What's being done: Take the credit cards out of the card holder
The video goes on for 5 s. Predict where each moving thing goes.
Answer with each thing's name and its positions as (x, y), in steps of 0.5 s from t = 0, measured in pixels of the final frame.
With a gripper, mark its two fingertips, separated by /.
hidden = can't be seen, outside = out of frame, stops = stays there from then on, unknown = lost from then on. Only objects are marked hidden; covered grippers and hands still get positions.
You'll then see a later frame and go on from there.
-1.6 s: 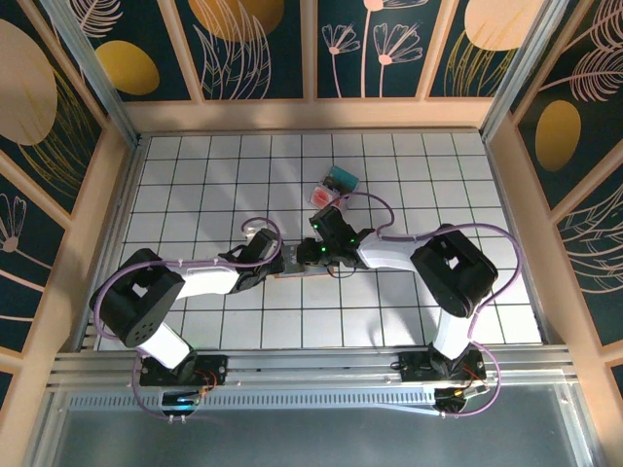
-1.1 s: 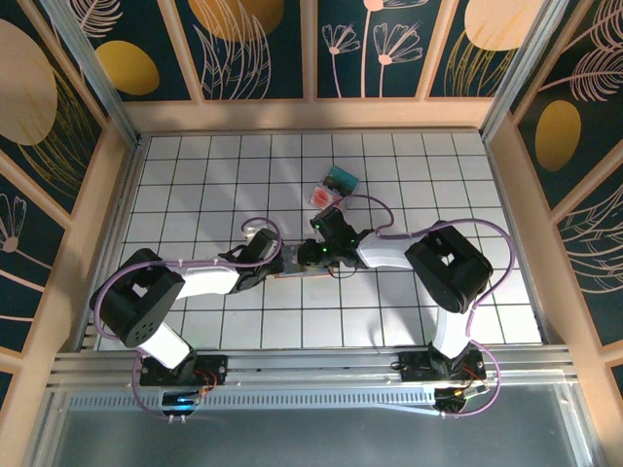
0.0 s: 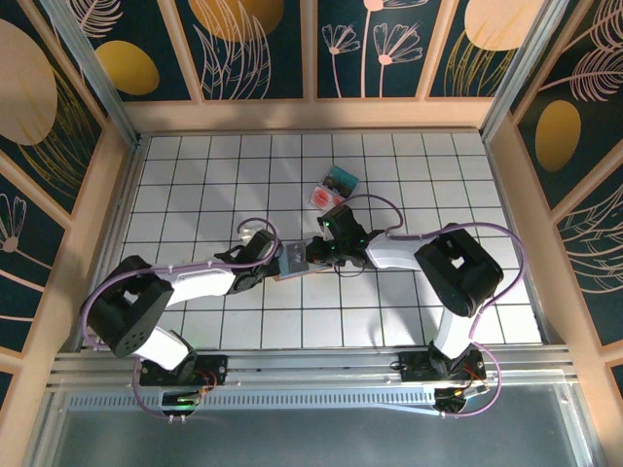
black credit card: (296, 256) (294, 256) (292, 257) (293, 256) (296, 254) (299, 254) (300, 253) (321, 233) (340, 187) (340, 172) (335, 177)
robot's left gripper: (265, 260)/(269, 259) (278, 253)/(280, 253) (282, 252)/(282, 252) (282, 252)/(282, 252) (283, 251)/(283, 251) (283, 252)/(283, 252) (284, 250)/(284, 250) (276, 248)/(277, 248) (264, 237)/(283, 237) (250, 252)/(283, 246) (248, 252)/(280, 246)
robot's right gripper: (308, 257)/(308, 257) (307, 256)/(307, 256) (302, 256)/(304, 257) (300, 256)/(302, 257) (306, 255)/(306, 255) (302, 251)/(305, 252) (304, 254)/(304, 254) (323, 234)/(323, 234) (345, 188)/(345, 188) (344, 173)/(344, 173) (340, 181)/(340, 181)

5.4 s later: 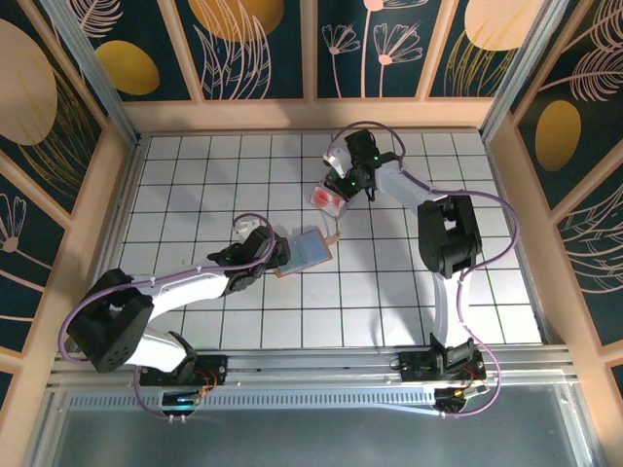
pink card holder with clear sleeves: (301, 253) (301, 253) (301, 253) (301, 253) (301, 253) (301, 253) (299, 256) (296, 262) stops
robot's left gripper: (247, 252)/(280, 245) (246, 252)/(279, 246) (232, 244)/(264, 232) (206, 250)/(236, 233) (196, 259)/(226, 240) (196, 261)/(225, 242) (197, 262)/(226, 242) (204, 256)/(235, 240) (232, 258)/(265, 253) (239, 262)/(272, 259) (239, 261)/(272, 258)
robot's right gripper: (341, 186)/(341, 186) (340, 186)/(346, 181) (336, 183)/(347, 178) (298, 245)/(312, 241) (283, 260)/(305, 252) (282, 262)/(303, 253) (282, 262)/(299, 255) (286, 264)/(294, 262) (290, 272)/(298, 271) (290, 269)/(299, 269) (306, 258)/(317, 257)

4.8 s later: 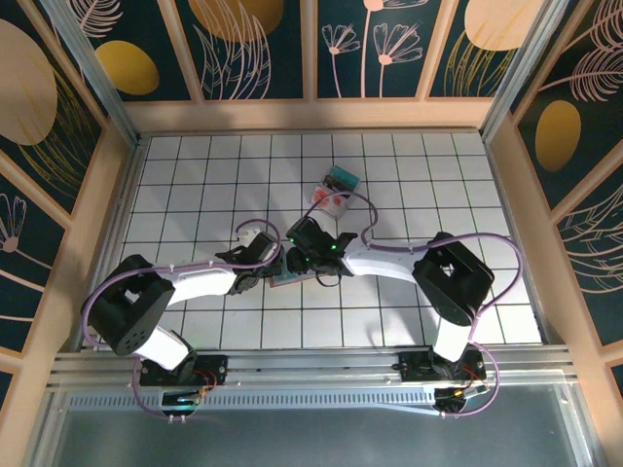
robot's left gripper: (239, 262)/(271, 258) (240, 259)/(273, 257) (266, 249)/(299, 251) (271, 248)/(305, 249) (240, 244)/(274, 235) (230, 266)/(263, 258) stops
robot's right gripper: (294, 263)/(305, 262) (321, 253)/(332, 253) (348, 228)/(360, 230) (351, 225)/(365, 228) (340, 221)/(353, 223) (296, 254)/(303, 254) (293, 265)/(299, 264) stops

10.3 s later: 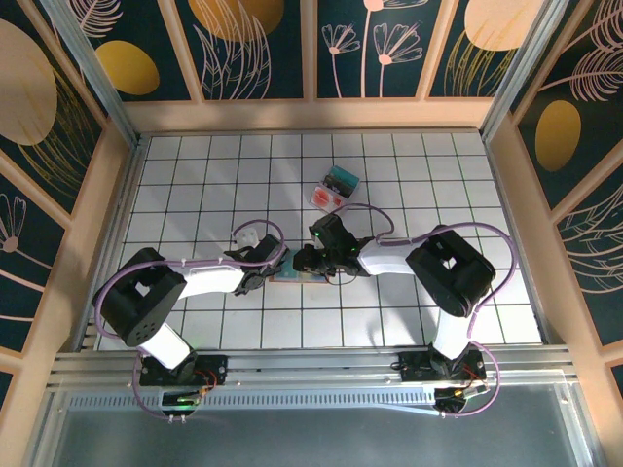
teal credit card: (286, 264) (287, 264) (288, 262) (289, 261) (291, 261) (294, 261) (296, 261) (298, 260) stops
robot's left gripper: (236, 265)/(268, 257) (236, 265)/(268, 257) (236, 265)/(268, 257) (236, 265)/(268, 257) (236, 265)/(268, 257) (237, 266)/(270, 260) (251, 258)/(285, 256) stops
robot's right gripper: (295, 266)/(300, 268) (294, 266)/(298, 268) (295, 265)/(298, 266) (299, 264)/(299, 264) (303, 262)/(303, 262) (306, 265)/(306, 265) (307, 264)/(307, 264) (307, 262)/(307, 262) (312, 260)/(312, 260) (307, 257)/(310, 259) (305, 258)/(307, 259)

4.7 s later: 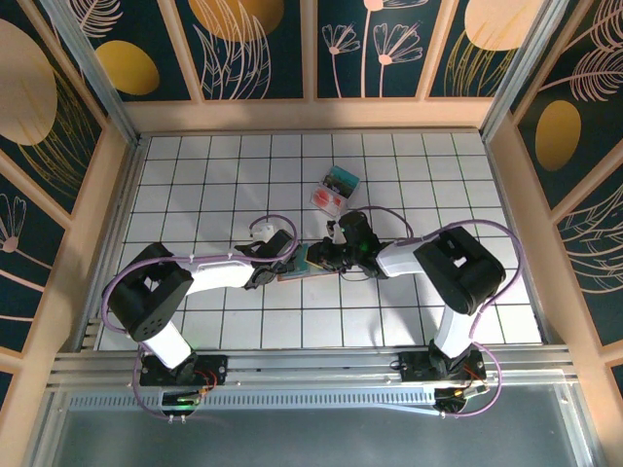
teal credit card: (301, 259) (302, 258) (305, 256) (307, 253) (311, 244) (321, 222) (330, 201) (343, 165) (343, 161) (341, 169) (340, 173)
robot's left gripper: (250, 259)/(283, 255) (250, 260)/(283, 255) (249, 259)/(282, 255) (256, 259)/(289, 259) (259, 258)/(292, 257) (250, 261)/(284, 259) (243, 254)/(276, 252) (241, 246)/(275, 242) (235, 244)/(269, 238) stops
robot's right gripper: (305, 258)/(308, 260) (306, 259)/(306, 259) (316, 256)/(316, 256) (316, 254)/(317, 254) (306, 250)/(309, 251) (316, 250)/(316, 250) (332, 205)/(332, 205) (347, 168)/(347, 168) (348, 165)/(348, 165) (345, 169)/(345, 169) (346, 176)/(346, 176)

